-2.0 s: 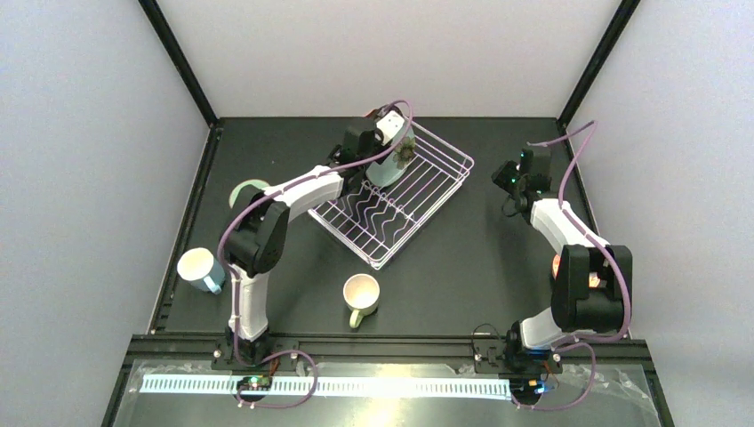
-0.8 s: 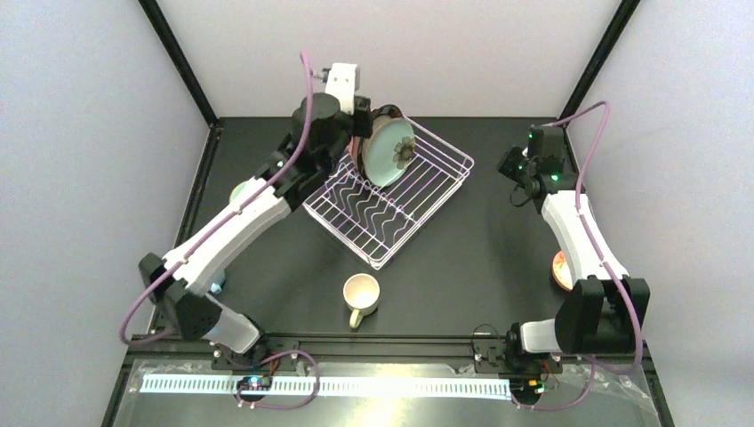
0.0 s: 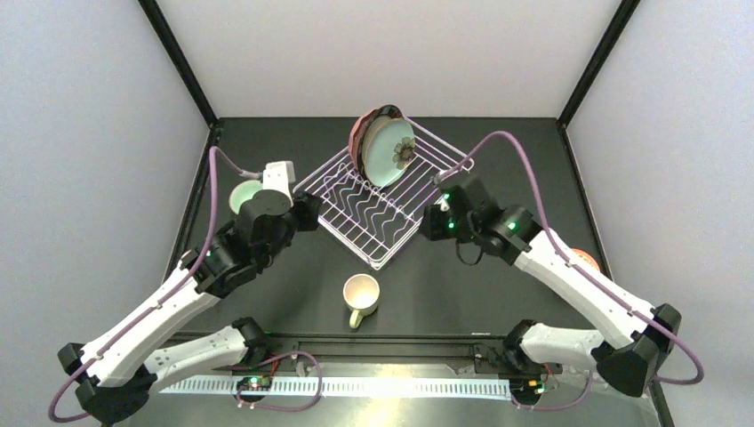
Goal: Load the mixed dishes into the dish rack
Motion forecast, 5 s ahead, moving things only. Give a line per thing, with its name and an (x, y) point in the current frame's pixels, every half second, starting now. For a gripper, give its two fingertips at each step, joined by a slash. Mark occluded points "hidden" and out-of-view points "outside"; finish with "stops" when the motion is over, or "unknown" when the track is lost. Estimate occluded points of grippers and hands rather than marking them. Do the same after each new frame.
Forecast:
pale yellow-green mug: (360, 297) (360, 297) (360, 297) (361, 297) (362, 301) (362, 308) (362, 292) (362, 247) (361, 203) (356, 189) (348, 189)
left gripper: (313, 205)/(318, 217) (313, 221)/(313, 234) (310, 233)/(306, 246) (309, 239)/(304, 252) (305, 243)/(299, 256) (302, 246)/(295, 259) (300, 242)/(297, 254) (299, 231)/(303, 240) (298, 220)/(310, 226) (305, 216)/(317, 222) (325, 216)/(330, 221)
right gripper: (424, 234)/(422, 223) (380, 282)/(373, 273) (369, 289)/(359, 279) (365, 292)/(354, 281) (361, 294)/(352, 284) (357, 299)/(351, 291) (359, 286)/(355, 279) (369, 244)/(366, 238) (378, 204)/(377, 198) (369, 192)/(369, 186) (361, 193)/(361, 187)

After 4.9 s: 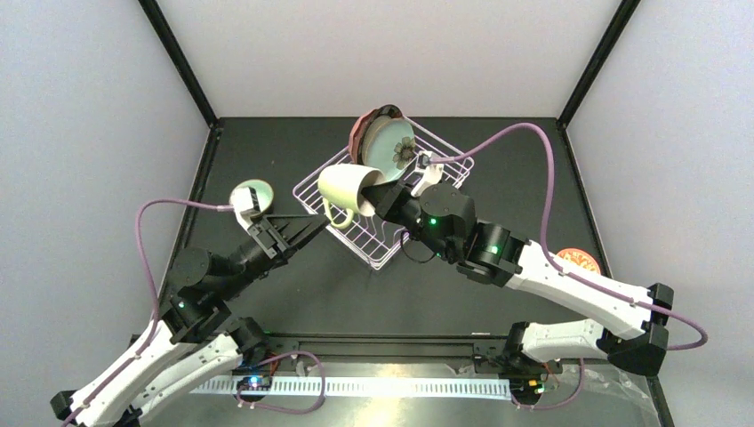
pale yellow-green mug: (349, 190) (348, 186) (343, 191) (339, 195) (336, 197) (336, 198) (332, 193) (329, 186) (329, 189) (336, 195) (339, 195)
left gripper: (324, 215)/(330, 221) (326, 219)/(331, 223) (328, 217)/(335, 222) (329, 215)/(338, 221) (330, 215)/(339, 221) (333, 219)/(342, 224) (333, 213)/(343, 221) (338, 210)/(348, 218) (339, 213)/(350, 222) (346, 217)/(355, 228) (349, 217)/(357, 226)

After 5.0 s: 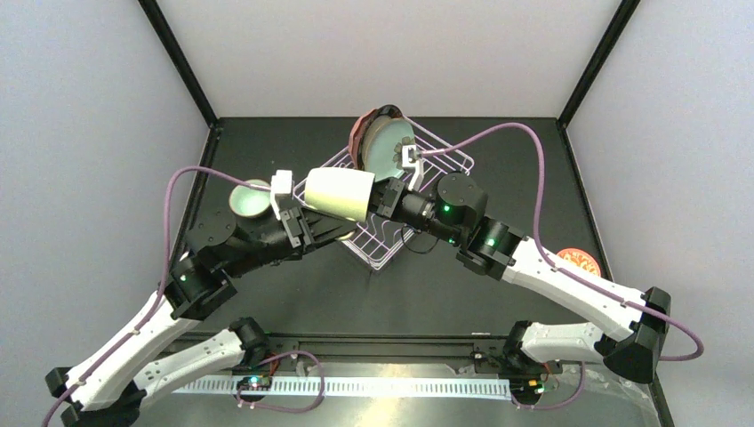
pale yellow-green mug: (339, 195) (343, 192) (350, 186) (345, 180) (341, 165) (337, 150) (331, 159) (325, 175) (319, 182) (322, 185) (322, 189)
left gripper: (349, 217)/(357, 226) (353, 216)/(360, 222) (362, 211)/(366, 215) (358, 205)/(363, 209) (356, 191)/(361, 194) (354, 176)/(360, 180) (350, 180)/(355, 185) (343, 192)/(346, 197) (337, 198)/(341, 203) stops
right gripper: (358, 197)/(359, 191) (362, 195)/(363, 189) (369, 189)/(371, 179) (368, 205)/(369, 193) (386, 213)/(387, 202) (404, 220)/(405, 211) (413, 226)/(416, 218) (413, 232)/(416, 224) stops

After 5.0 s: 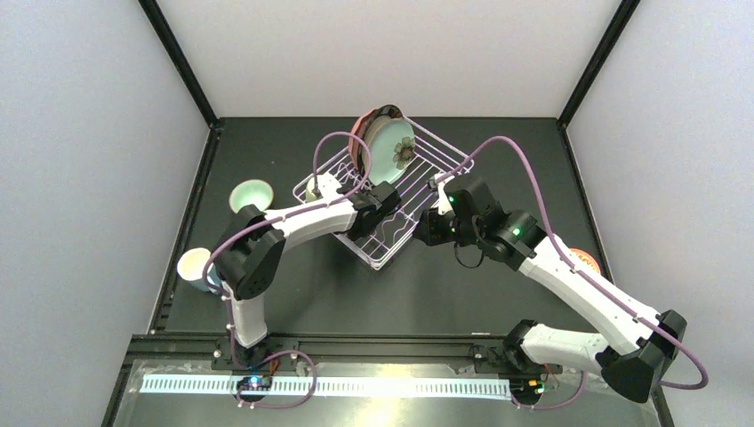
pale yellow-green mug: (322, 189) (321, 189) (318, 187) (319, 185) (320, 184) (320, 183) (321, 183) (327, 181) (338, 184) (342, 185) (345, 185)
white wire dish rack: (384, 189) (384, 189) (384, 188) (384, 187) (385, 187) (385, 186) (386, 186) (392, 183) (402, 179) stops
mint green flower plate: (390, 152) (390, 152) (390, 152) (391, 151) (392, 150) (392, 150) (393, 150) (400, 147) (407, 142) stops
dark-rimmed beige plate: (382, 143) (382, 143) (382, 143) (383, 141) (383, 141) (384, 140) (385, 140) (392, 138) (399, 134) stops
pink scalloped plate: (370, 140) (370, 140) (370, 140) (371, 139) (372, 139) (372, 138) (373, 138) (380, 136) (387, 133) stops
left gripper: (337, 203)/(341, 208) (335, 202)/(339, 206) (332, 199)/(336, 204) (332, 197)/(336, 202) (333, 196)/(336, 201) (333, 195)/(337, 200) (334, 195)/(338, 199) (341, 192)/(345, 197) (351, 192)/(355, 197) (355, 192)/(358, 197) (358, 191)/(361, 198)

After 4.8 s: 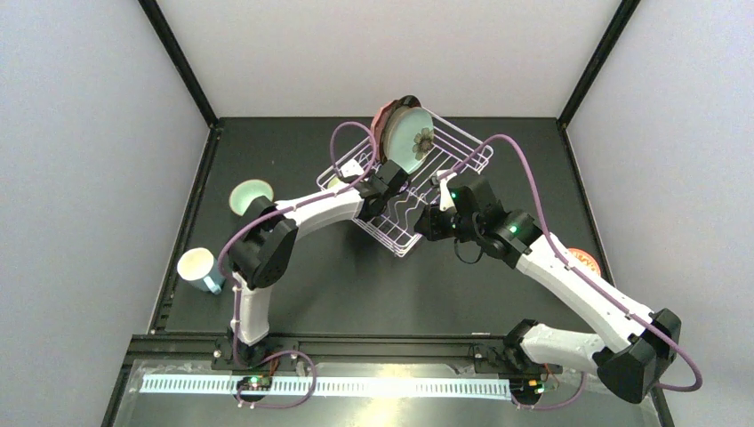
left gripper: (357, 192)/(360, 197) (359, 190)/(361, 199) (361, 188)/(361, 201) (362, 186)/(362, 202) (356, 184)/(356, 198) (351, 181)/(351, 196) (321, 188)/(323, 202) (273, 186)/(280, 198) (244, 167)/(251, 176) (230, 145)/(233, 151) (216, 142)/(219, 147)
right gripper: (415, 232)/(416, 224) (416, 232)/(417, 224) (417, 232)/(418, 224) (418, 232)/(419, 224) (421, 236)/(422, 228) (421, 236)/(422, 228) (417, 231)/(418, 223) (381, 221)/(381, 212) (329, 228)/(326, 220) (279, 249)/(273, 242) (252, 261)/(246, 254)

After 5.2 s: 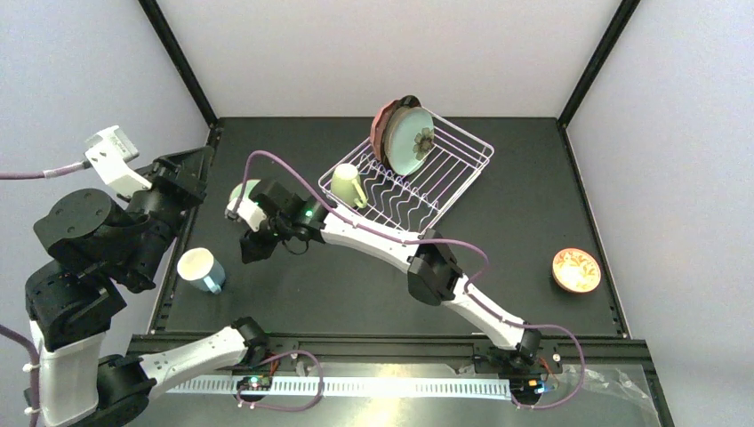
left gripper: (211, 146)/(214, 151) (205, 159)/(209, 164) (199, 174)/(203, 179) (200, 181)/(206, 188) (223, 175)/(232, 183) (259, 162)/(270, 169) (259, 172)/(272, 178) (235, 196)/(249, 201) (214, 217)/(230, 221) (218, 237)/(233, 241) (218, 238)/(234, 241)
right gripper: (247, 263)/(242, 256) (237, 272)/(232, 267) (234, 284)/(228, 279) (269, 273)/(263, 267) (298, 256)/(292, 249) (317, 239)/(311, 231) (335, 234)/(328, 225) (351, 236)/(344, 226) (366, 238)/(359, 229) (373, 247)/(366, 237) (381, 244)/(373, 235)

